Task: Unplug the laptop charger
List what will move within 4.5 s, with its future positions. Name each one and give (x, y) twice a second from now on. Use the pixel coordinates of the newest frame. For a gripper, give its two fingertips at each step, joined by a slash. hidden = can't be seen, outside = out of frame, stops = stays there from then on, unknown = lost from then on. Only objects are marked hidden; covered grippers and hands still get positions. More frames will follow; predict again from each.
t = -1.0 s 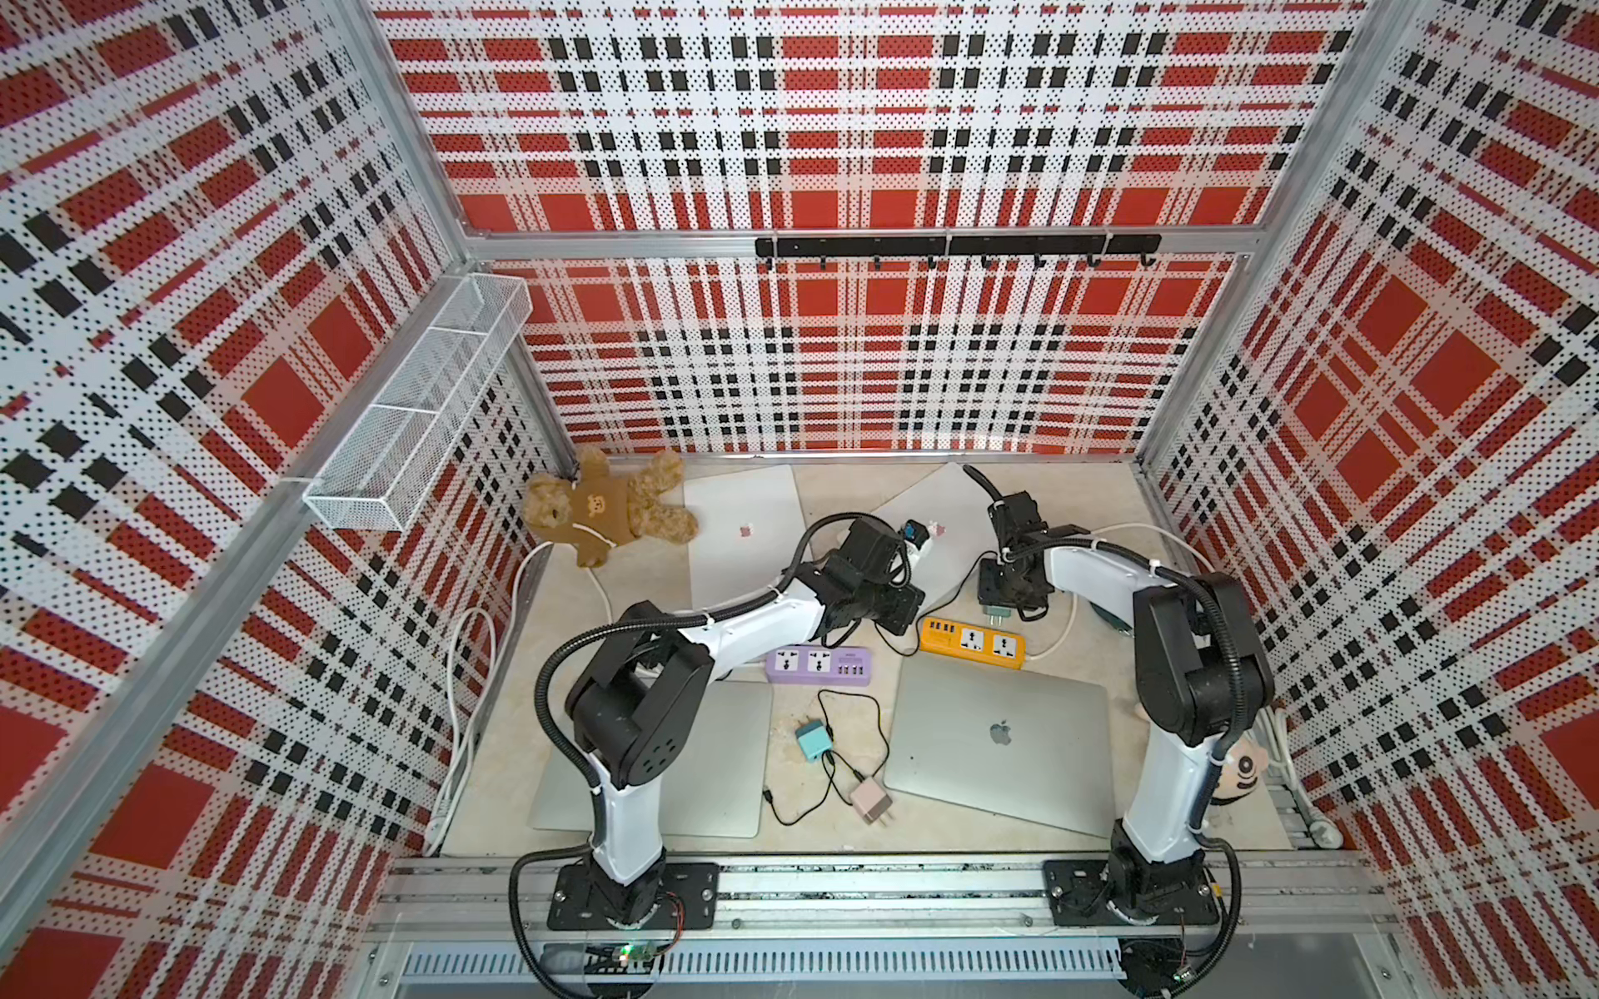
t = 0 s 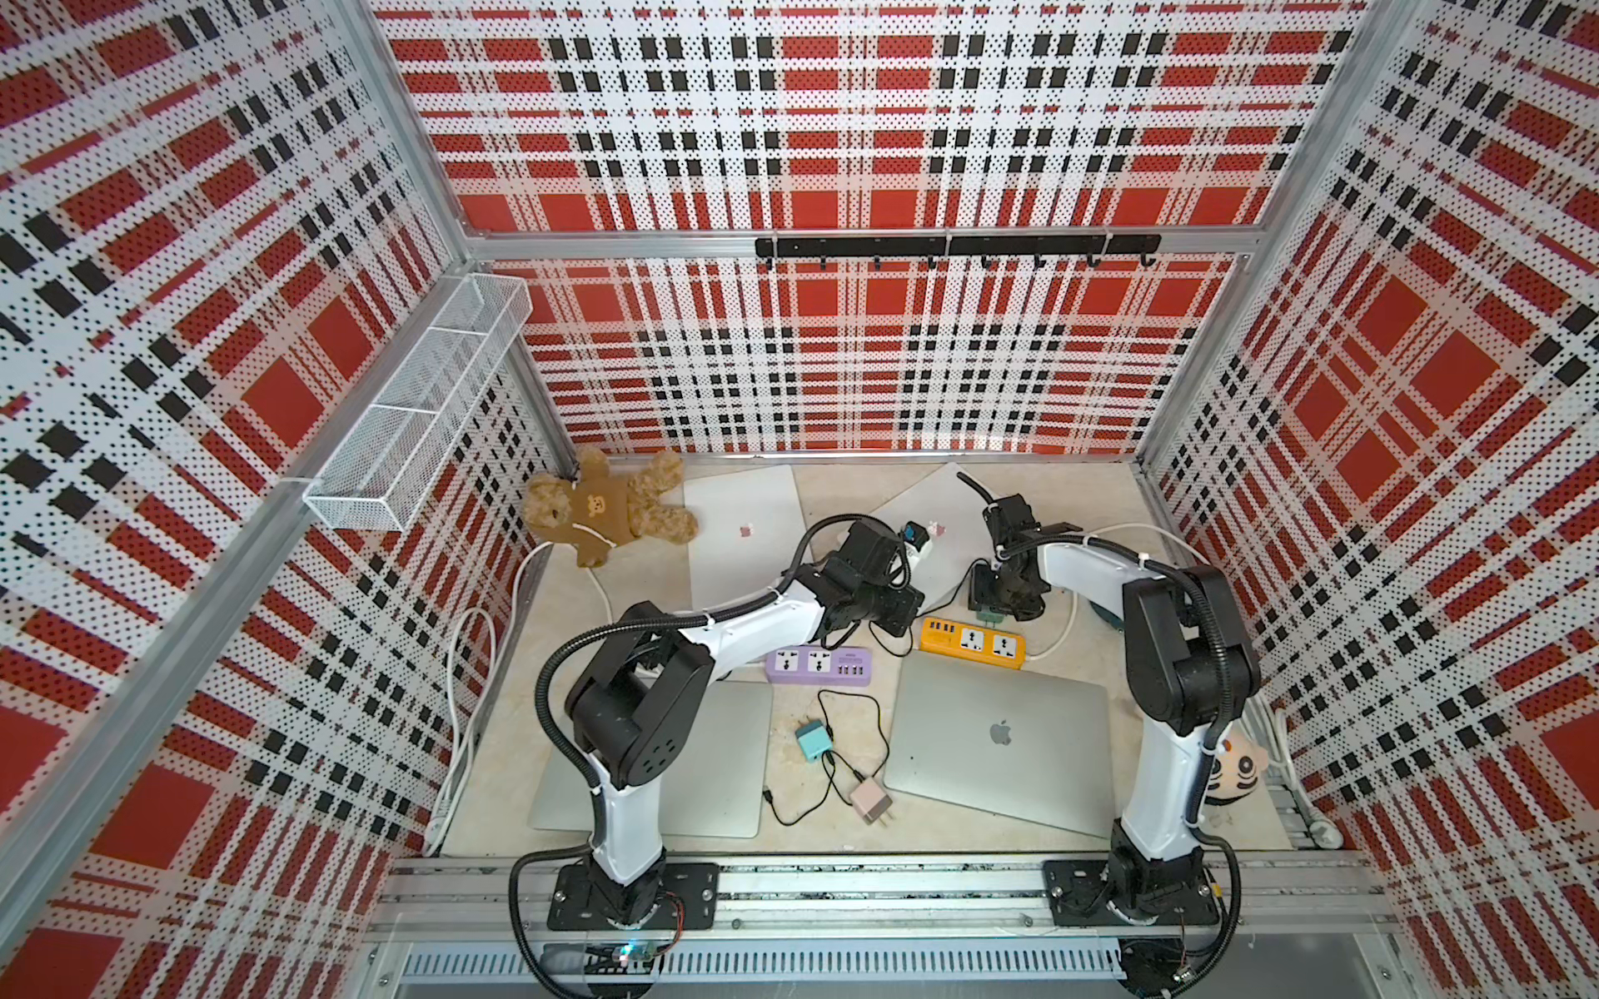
robot's left gripper: (917, 604)/(918, 605) (915, 597)/(916, 598) (882, 571)/(896, 577) (792, 546)/(845, 560) (700, 540)/(756, 537) (649, 580)/(714, 578) (624, 586)/(693, 580) (625, 587)/(694, 582) (618, 587)/(686, 581) (627, 597)/(691, 594)
robot's right gripper: (972, 603)/(1006, 608) (973, 593)/(1023, 600) (983, 581)/(1043, 588) (1004, 581)/(1066, 588) (1017, 585)/(1081, 588) (1026, 587)/(1091, 591) (1031, 584)/(1098, 589) (1049, 580)/(1117, 588) (1064, 586)/(1131, 600) (1073, 587)/(1139, 601)

